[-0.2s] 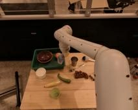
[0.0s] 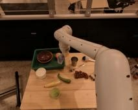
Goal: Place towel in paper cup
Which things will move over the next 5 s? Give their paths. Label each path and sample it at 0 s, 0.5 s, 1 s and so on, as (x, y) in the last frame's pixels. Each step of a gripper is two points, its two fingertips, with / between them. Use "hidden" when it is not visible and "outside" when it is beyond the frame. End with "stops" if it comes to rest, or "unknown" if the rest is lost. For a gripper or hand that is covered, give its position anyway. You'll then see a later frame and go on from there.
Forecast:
small blue-gray towel: (61, 59) (59, 60) (57, 60) (55, 61) (53, 61) (52, 62) (50, 62) (48, 63) (46, 64) (45, 65) (43, 67)
robot's right gripper: (65, 56)/(64, 55) (63, 56)/(61, 55) (60, 57)/(59, 55) (60, 57)/(58, 56) (57, 58)/(56, 57) (55, 59)/(54, 57) (55, 59)/(53, 58) (51, 60)/(50, 59) (50, 61)/(48, 60) (48, 62)/(47, 61) (48, 63)/(46, 62)

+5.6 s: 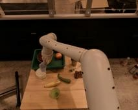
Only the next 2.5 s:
small blue-gray towel: (43, 67) (40, 68) (38, 70) (38, 71) stops
robot's right gripper: (46, 63)/(45, 62) (43, 65)/(41, 64) (41, 66)/(38, 66) (41, 67)/(39, 67) (42, 68)/(38, 67) (46, 70)/(34, 66)

